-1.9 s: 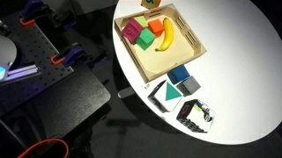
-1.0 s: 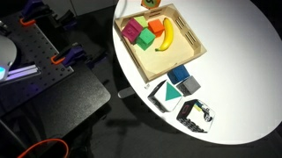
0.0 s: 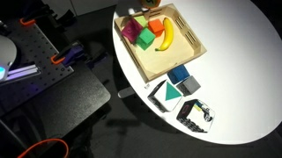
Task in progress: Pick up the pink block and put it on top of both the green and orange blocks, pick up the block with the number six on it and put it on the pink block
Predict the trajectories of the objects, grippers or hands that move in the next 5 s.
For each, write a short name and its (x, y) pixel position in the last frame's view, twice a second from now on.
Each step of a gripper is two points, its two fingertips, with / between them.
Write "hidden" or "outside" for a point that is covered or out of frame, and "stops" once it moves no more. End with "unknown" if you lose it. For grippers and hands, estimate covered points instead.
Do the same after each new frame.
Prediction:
gripper: outside outside outside outside (127, 3)/(141, 16) (125, 10)/(139, 25) (129, 15)/(144, 29) (129, 17)/(144, 32) (128, 19)/(142, 34) (128, 22)/(140, 36) (130, 21)/(140, 33)

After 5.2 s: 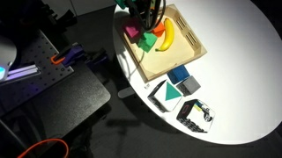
pink block: (133, 27) (135, 19) (140, 14) (144, 15) (148, 19) (151, 22) (156, 24) (157, 26) stops
gripper: (131, 20)/(141, 31) (136, 10)/(145, 22) (141, 6)/(149, 19) (146, 8)/(152, 21) (149, 11)/(155, 25) (153, 14)/(158, 29) (158, 16)/(163, 30) (157, 13)/(166, 29) (155, 9)/(167, 26) (153, 5)/(162, 24) (154, 12)/(165, 32)

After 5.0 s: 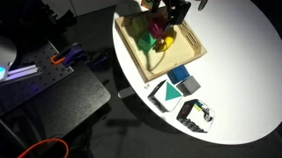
gripper: (154, 12)/(165, 32) (154, 28)/(164, 49) (151, 48)/(157, 70) (152, 42)/(159, 63) (156, 24)/(164, 44) (159, 6)/(169, 21) (161, 0)/(172, 7) outside outside outside outside

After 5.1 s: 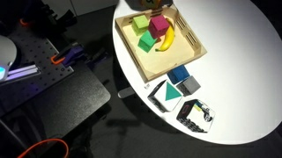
orange block with number six: (152, 0) (152, 0) (152, 0) (152, 0) (152, 0) (151, 0) (151, 0) hidden hidden hidden (159, 2)

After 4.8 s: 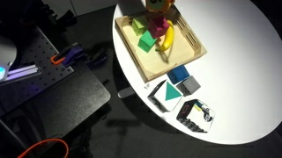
orange block with number six: (160, 0) (158, 4) (160, 9) (160, 10) (160, 11) (160, 13) (161, 13) (161, 12) (163, 14) stops
gripper: outside (156, 0)/(169, 0) (158, 0)/(171, 4) (158, 0)/(171, 7) (158, 0)/(171, 9) (158, 0)/(171, 11) (159, 1)/(172, 12) (155, 0)/(174, 9) (149, 0)/(168, 3) stops

